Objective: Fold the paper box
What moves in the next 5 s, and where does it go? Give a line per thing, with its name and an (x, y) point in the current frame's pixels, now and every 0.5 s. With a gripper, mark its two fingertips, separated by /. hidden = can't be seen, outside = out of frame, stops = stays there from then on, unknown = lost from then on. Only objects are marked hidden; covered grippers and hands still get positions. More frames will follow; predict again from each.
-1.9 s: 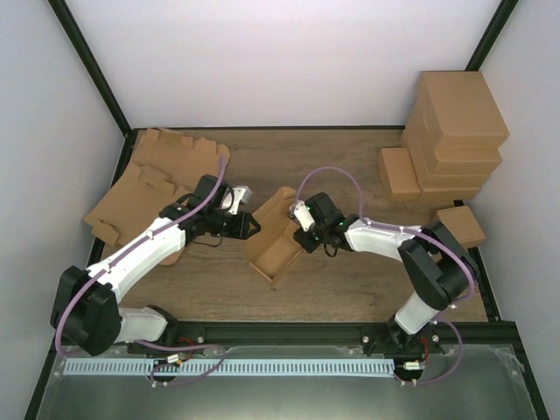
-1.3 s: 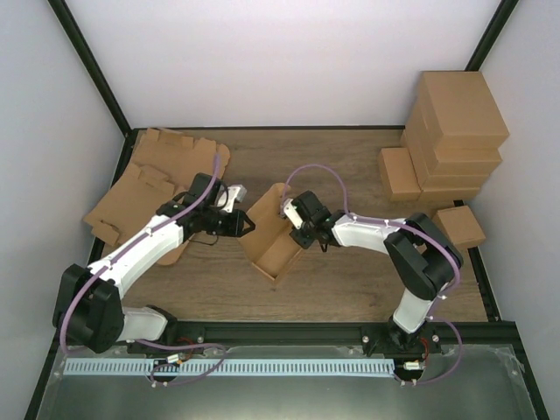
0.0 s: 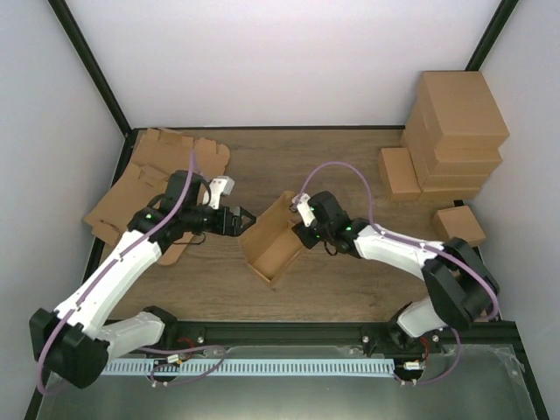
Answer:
small brown cardboard box: (275, 240) (275, 240) (275, 240) (277, 240) (283, 241) (285, 243) (285, 245) (282, 247) (280, 241) stops
robot's left gripper: (233, 216)/(255, 220) (221, 246)/(241, 244) (236, 268)/(249, 259) (250, 261)/(258, 256) (256, 252)/(265, 248) (260, 248)/(269, 245) (255, 262)/(265, 260) (256, 264)/(265, 262) (256, 265)/(264, 263) (244, 269)/(260, 268) (235, 252)/(253, 249)
robot's right gripper: (294, 229)/(304, 220) (301, 212)/(315, 199) (290, 204)/(299, 190) (294, 208)/(296, 204) (306, 214)/(306, 214) (309, 219)/(309, 219) (312, 228)/(312, 228) (311, 231)/(311, 231) (313, 242)/(313, 242) (313, 242)/(315, 242) (306, 248)/(322, 243)

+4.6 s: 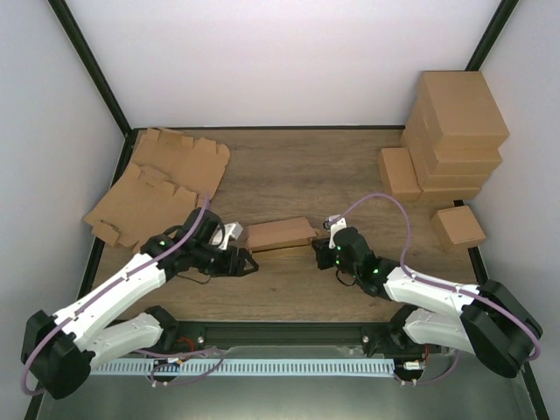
small brown cardboard box: (280, 238) (280, 238) (280, 238) (280, 238) (280, 241) (279, 243) (279, 246) (279, 246) (279, 246) (279, 246) (282, 251)
robot's left gripper: (240, 268)/(257, 268) (235, 246)/(252, 242) (240, 231)/(251, 229) (248, 236)/(255, 234) (249, 246)/(256, 244) (245, 249)/(252, 247) (242, 252)/(249, 251) (242, 248)/(249, 247) (239, 233)/(248, 231) (244, 231)/(252, 229) (249, 242)/(256, 240)
robot's right gripper: (312, 243)/(316, 242) (307, 248)/(324, 243) (303, 229)/(330, 222) (302, 225)/(315, 224) (299, 236)/(309, 237) (303, 239)/(311, 239) (303, 246)/(312, 245) (303, 245)/(315, 244) (299, 221)/(314, 217) (278, 208)/(287, 199) (280, 231)/(287, 224)

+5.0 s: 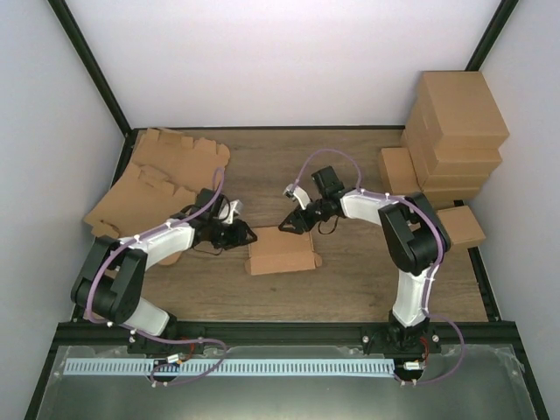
small brown cardboard box: (282, 250) (280, 259) (279, 261) (281, 247) (287, 236) (290, 232) (290, 232) (290, 232) (291, 230) stops
robot's left gripper: (248, 240)/(256, 238) (247, 248)/(255, 246) (243, 247)/(252, 245) (244, 234)/(253, 233) (249, 209)/(256, 210) (243, 221)/(256, 222) (248, 200)/(265, 203) (254, 204)/(265, 205) (262, 208)/(264, 209) (263, 210)/(264, 211) (259, 213)/(260, 213)
robot's right gripper: (279, 229)/(286, 223) (286, 246)/(291, 240) (285, 240)/(291, 235) (287, 233)/(291, 230) (290, 228)/(294, 226) (301, 206)/(309, 203) (322, 212)/(336, 210) (328, 224)/(343, 224) (327, 232)/(342, 233) stops

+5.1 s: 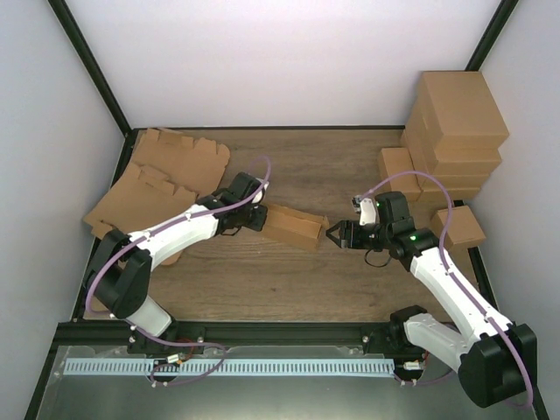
robot's right gripper: (327, 233)/(342, 233) (327, 230)/(341, 229) (327, 229)/(338, 227) (327, 230)/(335, 230) (328, 228)/(333, 228) (326, 228)/(328, 228) (326, 227)/(326, 227) (325, 227)/(325, 227) (325, 227)/(325, 227) (326, 229)/(326, 229) (328, 231)/(328, 231)

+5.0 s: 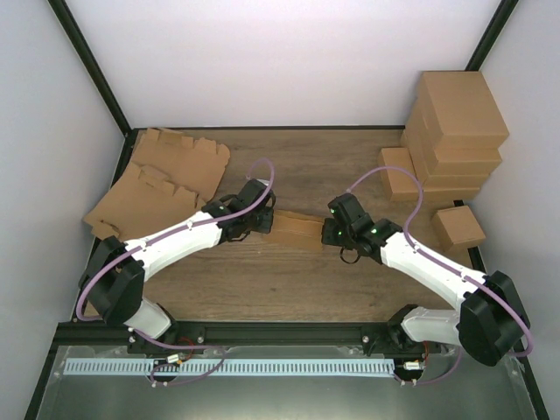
robot's left gripper: (264, 215)/(264, 215) (262, 220)/(263, 220) (263, 222)/(263, 222) (263, 222)/(263, 222) (263, 222)/(263, 222) (263, 223)/(263, 223) (262, 226)/(264, 227) (256, 224)/(269, 227) (250, 208)/(267, 209) (260, 213)/(269, 213) (262, 219)/(270, 219)
robot's right gripper: (328, 231)/(328, 231) (327, 232)/(327, 232) (324, 232)/(324, 232) (323, 232)/(323, 232) (325, 234)/(325, 234) (325, 234)/(325, 234) (322, 237)/(331, 239) (324, 227)/(333, 228) (332, 214)/(343, 216) (324, 212)/(335, 214) (323, 216)/(331, 218)

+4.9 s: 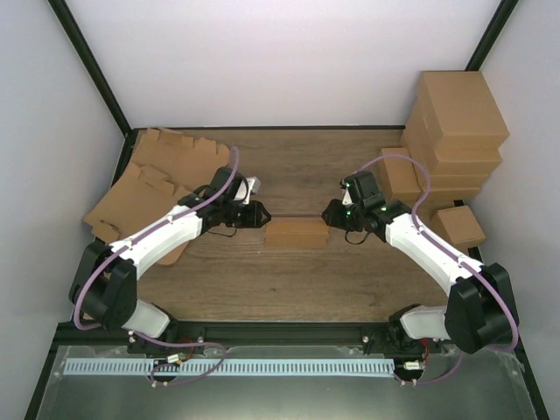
robot's left gripper: (262, 218)/(270, 218) (263, 220)/(270, 220) (263, 222)/(270, 222) (263, 224)/(268, 224) (263, 226)/(267, 226) (262, 211)/(266, 211) (268, 221)/(268, 221) (271, 227)/(271, 227) stops
robot's right gripper: (323, 215)/(331, 217) (324, 217)/(330, 219) (322, 219)/(329, 221) (323, 223)/(326, 224) (322, 224)/(328, 225) (323, 212)/(328, 214) (315, 224)/(315, 224) stops

